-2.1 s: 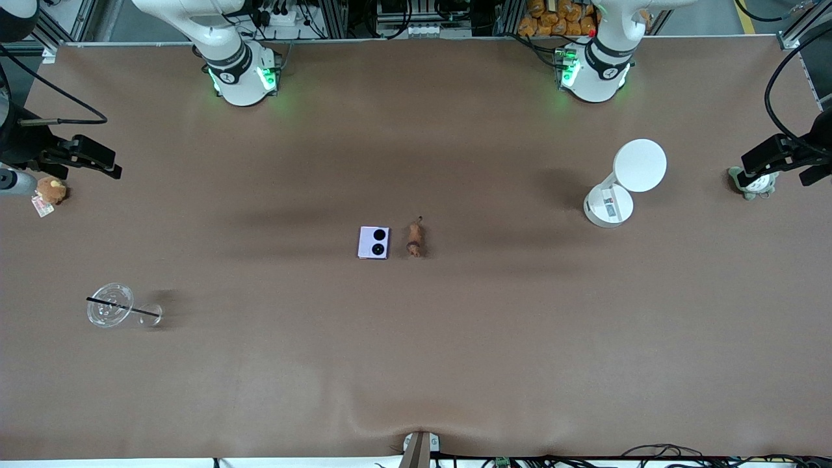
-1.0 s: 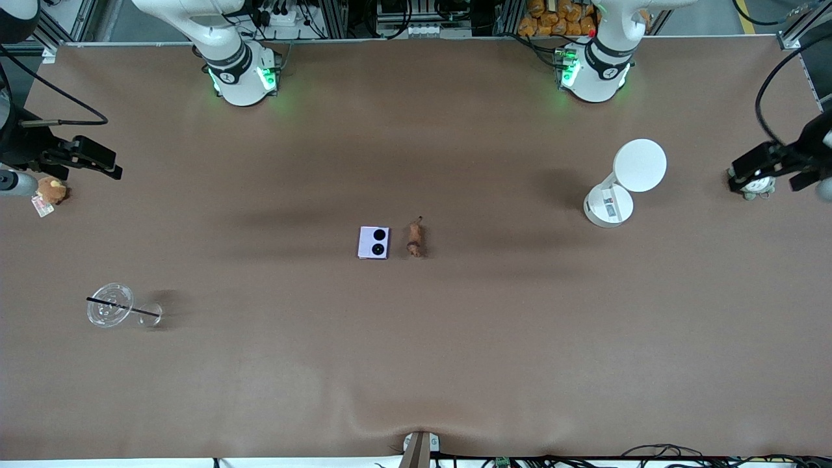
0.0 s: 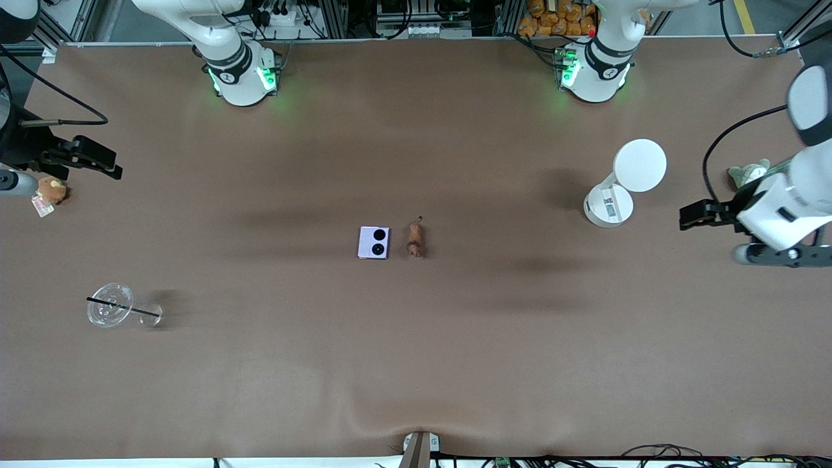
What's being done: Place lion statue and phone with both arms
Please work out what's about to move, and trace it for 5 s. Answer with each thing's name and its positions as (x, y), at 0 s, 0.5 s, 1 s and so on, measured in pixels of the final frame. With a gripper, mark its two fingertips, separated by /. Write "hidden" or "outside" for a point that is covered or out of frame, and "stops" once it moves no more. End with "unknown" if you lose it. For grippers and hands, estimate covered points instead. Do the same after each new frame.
robot's left gripper: (685, 227)/(736, 228) (668, 225)/(719, 228) (620, 220)/(669, 226) (557, 232)/(603, 238) (500, 231)/(542, 235) (443, 238)/(482, 240) (417, 238)/(454, 238) (405, 255)/(440, 254) (396, 248)/(422, 248) (409, 253)/(422, 253) (444, 250)/(458, 248)
robot's right gripper: (70, 175)/(119, 174) (70, 175)/(119, 174) (70, 175)/(119, 174) (70, 175)/(119, 174) (71, 175)/(120, 174) (73, 175)/(122, 174) (74, 176)/(123, 174) (75, 176)/(124, 174) (98, 175)/(146, 175) (178, 195)/(224, 199) (252, 225)/(295, 225)

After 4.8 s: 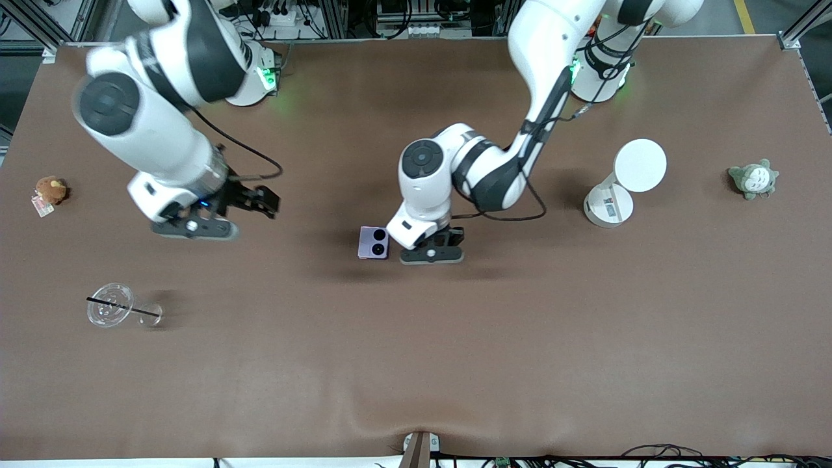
lavender flip phone: (373, 242) (373, 242) (373, 242) (373, 242) (373, 242) (373, 242) (373, 242) (349, 253) (301, 275) (232, 299) (204, 314)
robot's left gripper: (428, 253)/(443, 253) (473, 239)/(487, 237) (514, 232)/(528, 231) (537, 231)/(551, 230) (548, 225)/(561, 224) (553, 218)/(566, 217) (551, 219)/(565, 218) (544, 218)/(573, 215) (551, 226)/(586, 221) (571, 238)/(611, 232) (639, 242)/(683, 235)
robot's right gripper: (228, 213)/(272, 214) (307, 241)/(346, 238) (348, 249)/(382, 247) (352, 248)/(386, 247) (355, 246)/(388, 247) (357, 244)/(389, 246) (358, 245)/(390, 247) (361, 248)/(389, 249) (294, 272)/(326, 279) (211, 300)/(241, 311) (188, 319)/(218, 322)

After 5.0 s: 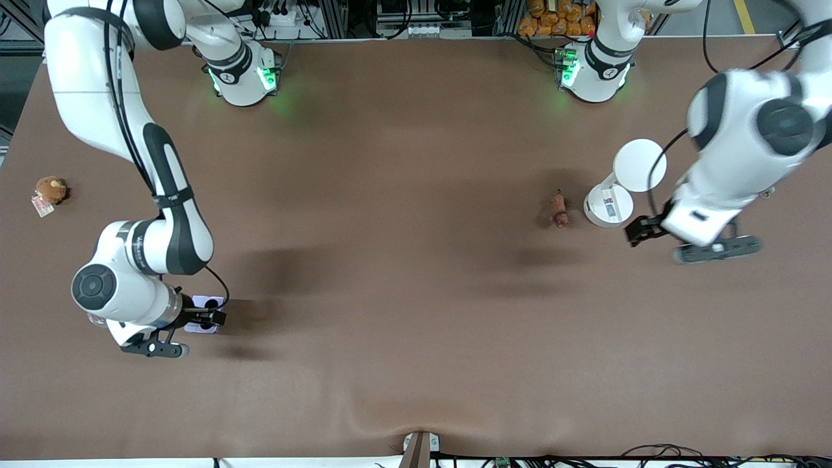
lavender flip phone: (204, 313) (198, 329) (194, 333) stops
robot's left gripper: (636, 244)/(679, 237) (685, 221)/(734, 210) (717, 217)/(769, 205) (740, 196)/(792, 182) (744, 194)/(792, 180) (763, 180)/(809, 171) (756, 160)/(800, 152) (768, 165)/(814, 156) (745, 169)/(795, 162) stops
robot's right gripper: (188, 318)/(218, 321) (182, 333)/(212, 335) (171, 340)/(201, 340) (174, 344)/(204, 343) (176, 343)/(206, 342) (171, 340)/(206, 339) (135, 324)/(174, 322) (90, 249)/(134, 246) (75, 192)/(121, 190) (67, 165)/(117, 166) (50, 162)/(102, 163)

